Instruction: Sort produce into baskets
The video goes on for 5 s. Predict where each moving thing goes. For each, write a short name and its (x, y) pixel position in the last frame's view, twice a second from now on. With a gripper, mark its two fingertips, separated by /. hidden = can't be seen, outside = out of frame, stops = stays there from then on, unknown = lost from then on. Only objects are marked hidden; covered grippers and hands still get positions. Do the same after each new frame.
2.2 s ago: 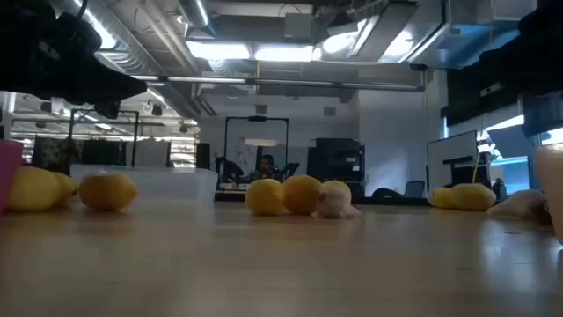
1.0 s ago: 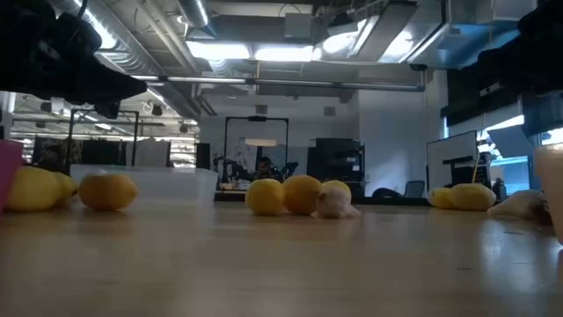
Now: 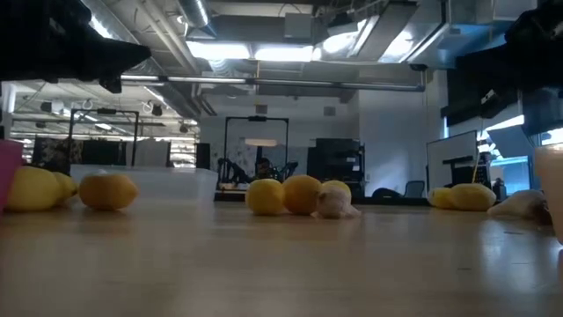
yellow lemon: (334, 195) (334, 195) (334, 195) (334, 195) (334, 195) (335, 195) (335, 195) (333, 182) (328, 158) (318, 129) (298, 90)
robot's left gripper: (149, 49)/(149, 49) (149, 43)/(149, 43) (160, 49)/(160, 49) (163, 49)/(163, 49) (163, 49)/(163, 49) (163, 50)/(163, 50) (163, 50)/(163, 50) (163, 50)/(163, 50) (165, 46)/(165, 44) (180, 55)/(179, 40) (219, 62)/(219, 42)
robot's right gripper: (454, 67)/(454, 67) (444, 76)/(444, 76) (416, 72)/(416, 72) (361, 77)/(361, 78) (329, 112)/(334, 117) (329, 172)/(343, 179) (329, 188)/(345, 196) (330, 191)/(339, 195) (332, 161)/(338, 164) (314, 120)/(318, 125) (299, 81)/(301, 88)

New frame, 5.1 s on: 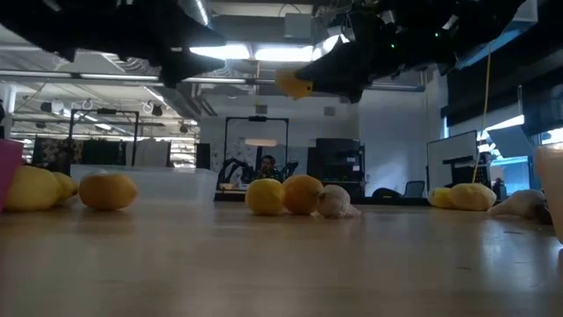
yellow lemon: (294, 83) (290, 72) (287, 60) (280, 60) (273, 63) (256, 71) (225, 88) (205, 116) (192, 153) (177, 181) (170, 190)
robot's left gripper: (227, 63)/(229, 42) (264, 67)/(268, 43) (279, 66)/(284, 43) (282, 55)/(283, 33) (282, 59)/(282, 42) (279, 60)/(279, 44) (241, 74)/(246, 66) (203, 122)/(214, 121) (193, 157)/(205, 159) (191, 165)/(206, 168) (205, 137)/(220, 138)
robot's right gripper: (299, 78)/(301, 86) (293, 67)/(295, 74) (293, 58)/(293, 67) (277, 62)/(278, 69) (277, 63)/(278, 71) (277, 64)/(279, 77) (278, 70)/(281, 83) (278, 71)/(281, 84) (278, 72)/(281, 85) (278, 72)/(281, 85) (289, 91)/(293, 99)

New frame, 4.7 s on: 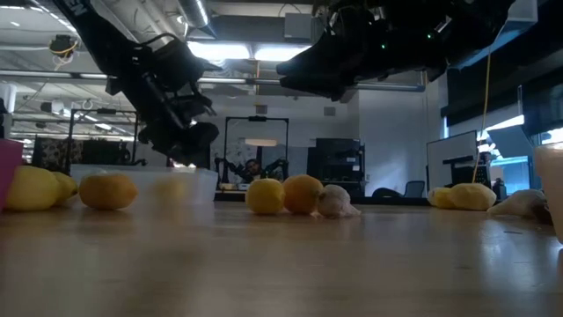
beige garlic bulb: hidden hidden hidden hidden hidden hidden hidden hidden (281, 145) (269, 129) (257, 115)
robot's left gripper: (191, 163)/(207, 166) (220, 126)/(233, 124) (233, 119)/(244, 113) (233, 128)/(245, 123) (234, 127)/(245, 123) (235, 125)/(246, 121) (235, 125)/(246, 121) (235, 125)/(246, 121) (238, 125)/(247, 120) (246, 116)/(248, 111) (247, 115)/(248, 107)
robot's right gripper: (278, 72)/(281, 85) (305, 111)/(310, 114) (321, 134)/(331, 133) (310, 141)/(322, 143) (298, 165)/(311, 166) (299, 182)/(311, 183) (301, 201)/(313, 199) (300, 198)/(306, 197) (286, 151)/(290, 152) (275, 133)/(277, 133) (262, 117)/(265, 119)

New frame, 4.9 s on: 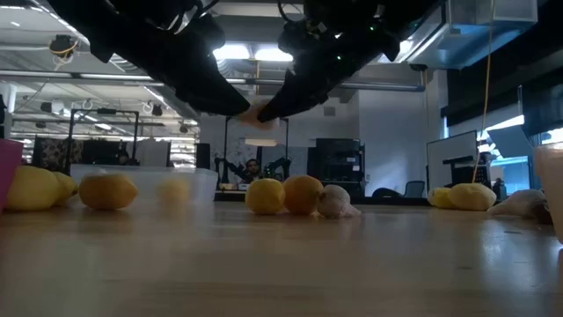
beige garlic bulb: (258, 115) (256, 114) (255, 108) (240, 89) (175, 74) hidden hidden hidden hidden hidden hidden
robot's left gripper: (247, 115)/(248, 107) (247, 113)/(247, 110) (246, 113)/(246, 112) (236, 86)/(236, 85) (175, 65)/(174, 64) outside outside outside outside (79, 60)/(68, 38) (136, 95)/(131, 89)
robot's right gripper: (263, 117)/(265, 119) (261, 115)/(263, 117) (258, 111)/(261, 114) (299, 61)/(297, 71) (335, 92)/(327, 99) (337, 104)/(331, 110) (333, 100)/(328, 107) (332, 100)/(327, 107) (329, 97)/(325, 104) stops

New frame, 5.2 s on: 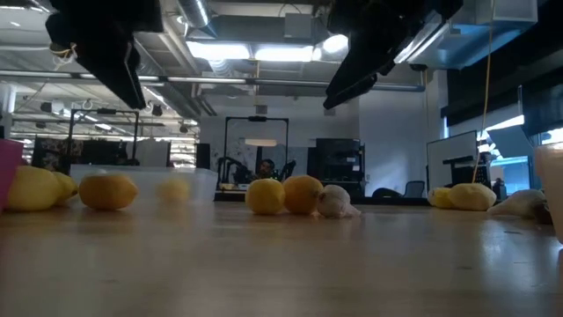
orange-yellow lemon: (107, 191) (107, 191) (106, 191) (103, 191) (100, 191) (104, 185) (117, 167) (138, 128) (143, 122) (131, 149) (124, 166)
robot's left gripper: (144, 110)/(136, 110) (135, 154)/(122, 160) (141, 175)/(128, 181) (141, 168)/(131, 169) (111, 172)/(101, 174) (104, 193)/(90, 199) (125, 167)/(116, 169) (149, 118)/(152, 122) (151, 122)/(161, 127) (127, 149)/(139, 157) (118, 154)/(132, 164)
robot's right gripper: (328, 94)/(326, 108) (328, 94)/(326, 108) (323, 93)/(322, 105) (323, 93)/(321, 104) (324, 94)/(322, 105) (324, 94)/(322, 105) (323, 94)/(322, 105) (323, 93)/(322, 104) (323, 94)/(322, 104) (319, 118)/(317, 125) (319, 119)/(317, 125)

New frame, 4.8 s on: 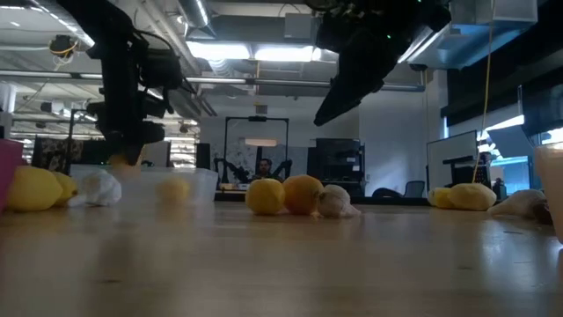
robot's left gripper: (120, 155)/(133, 164) (131, 140)/(145, 148) (188, 119)/(201, 114) (233, 131)/(244, 118) (244, 179)/(260, 169) (229, 194)/(244, 192) (251, 167)/(264, 157) (245, 190)/(259, 187) (239, 167)/(248, 167) (251, 181)/(270, 178) (255, 191)/(273, 188)
robot's right gripper: (319, 118)/(317, 125) (319, 119)/(317, 125) (317, 121)/(320, 126) (320, 123)/(322, 128) (322, 124)/(324, 130) (326, 126)/(327, 132) stops

